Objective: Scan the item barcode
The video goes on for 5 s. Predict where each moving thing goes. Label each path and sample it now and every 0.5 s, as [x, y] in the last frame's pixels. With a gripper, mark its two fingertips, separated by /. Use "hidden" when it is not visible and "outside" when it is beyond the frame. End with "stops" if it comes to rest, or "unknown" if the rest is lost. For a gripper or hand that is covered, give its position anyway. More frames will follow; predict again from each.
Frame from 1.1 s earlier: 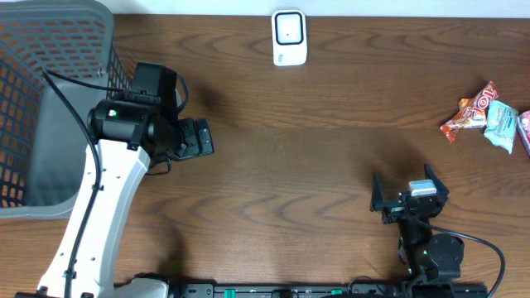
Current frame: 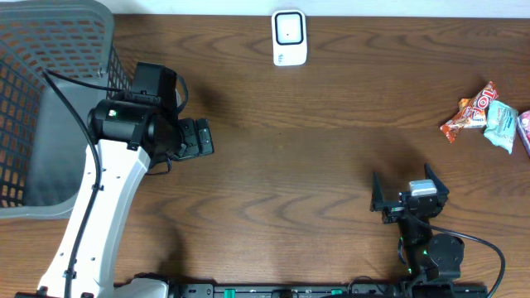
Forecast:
robot's left gripper: [164, 154]/[207, 143] [164, 154]/[207, 143] [164, 154]/[207, 143] [159, 157]/[203, 146] [160, 173]/[201, 163] [163, 181]/[201, 177] [156, 166]/[196, 168] [146, 169]/[189, 170] stops

